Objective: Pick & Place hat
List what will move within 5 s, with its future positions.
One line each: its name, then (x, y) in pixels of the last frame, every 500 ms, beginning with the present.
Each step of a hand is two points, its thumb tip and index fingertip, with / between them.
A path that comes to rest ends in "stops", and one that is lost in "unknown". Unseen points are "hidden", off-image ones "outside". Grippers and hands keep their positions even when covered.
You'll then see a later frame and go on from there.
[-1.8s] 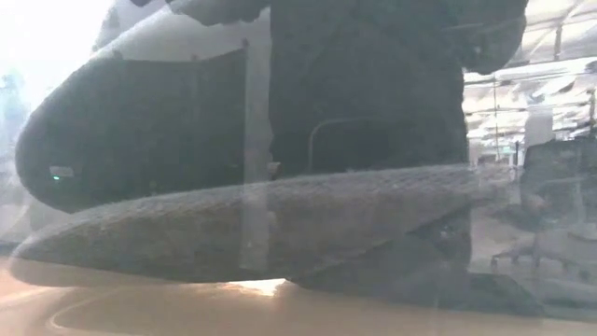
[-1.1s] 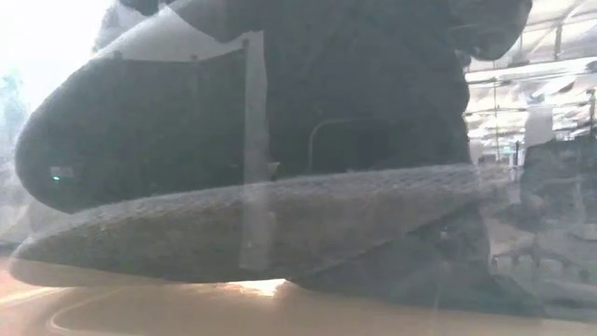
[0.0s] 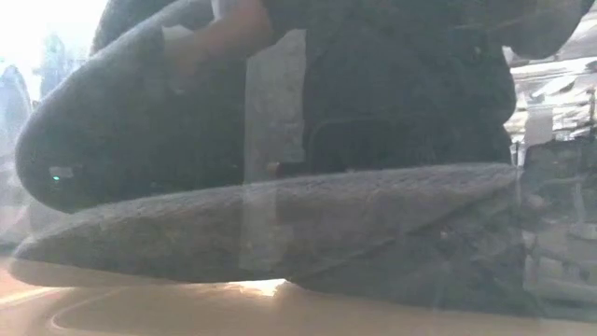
human hand: (185, 82)/(168, 86) (191, 93)/(173, 99) (194, 54)/(177, 60) outside outside outside outside outside outside outside outside

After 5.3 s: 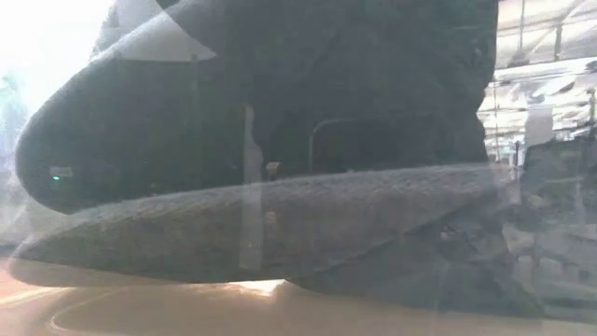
human hand: outside outside outside outside outside (209, 45)/(216, 82) (231, 78)/(236, 112) (244, 100)/(248, 139) (244, 110)/(248, 149) outside outside

